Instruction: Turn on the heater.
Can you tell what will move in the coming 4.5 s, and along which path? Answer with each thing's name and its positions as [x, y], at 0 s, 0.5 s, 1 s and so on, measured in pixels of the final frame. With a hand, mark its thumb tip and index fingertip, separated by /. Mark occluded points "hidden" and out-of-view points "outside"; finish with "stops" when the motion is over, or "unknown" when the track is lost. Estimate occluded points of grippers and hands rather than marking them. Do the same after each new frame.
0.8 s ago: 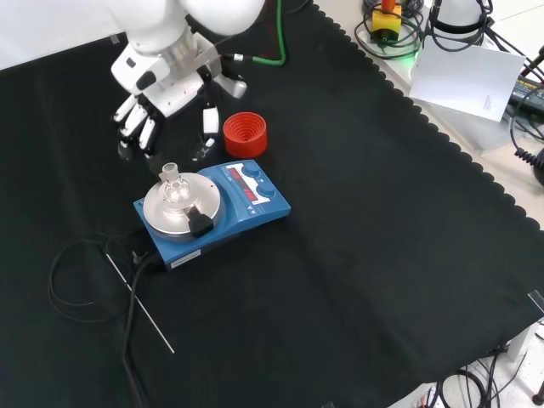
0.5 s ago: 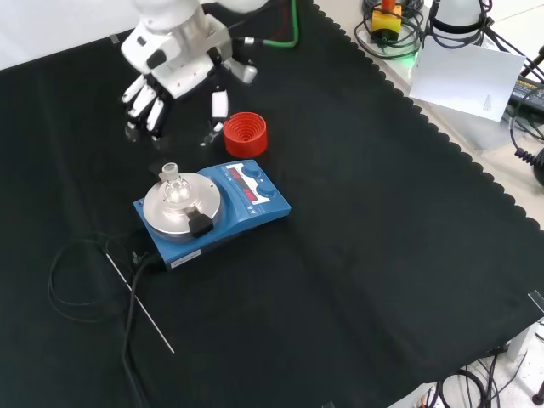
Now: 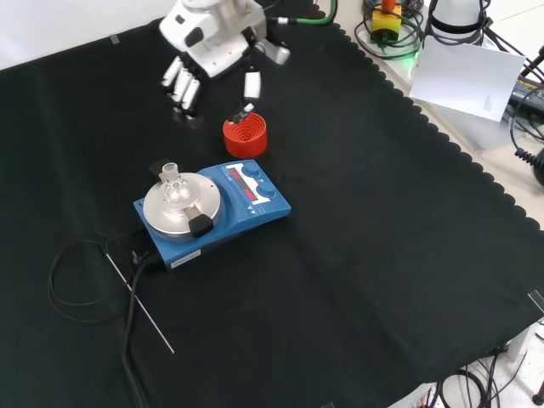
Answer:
white five-fingered robot hand: [232, 122]/[195, 124] [261, 124]/[228, 129] [286, 128]/[256, 137] [292, 142]/[260, 156] [297, 153]/[263, 172] [298, 156]/[264, 180] stops

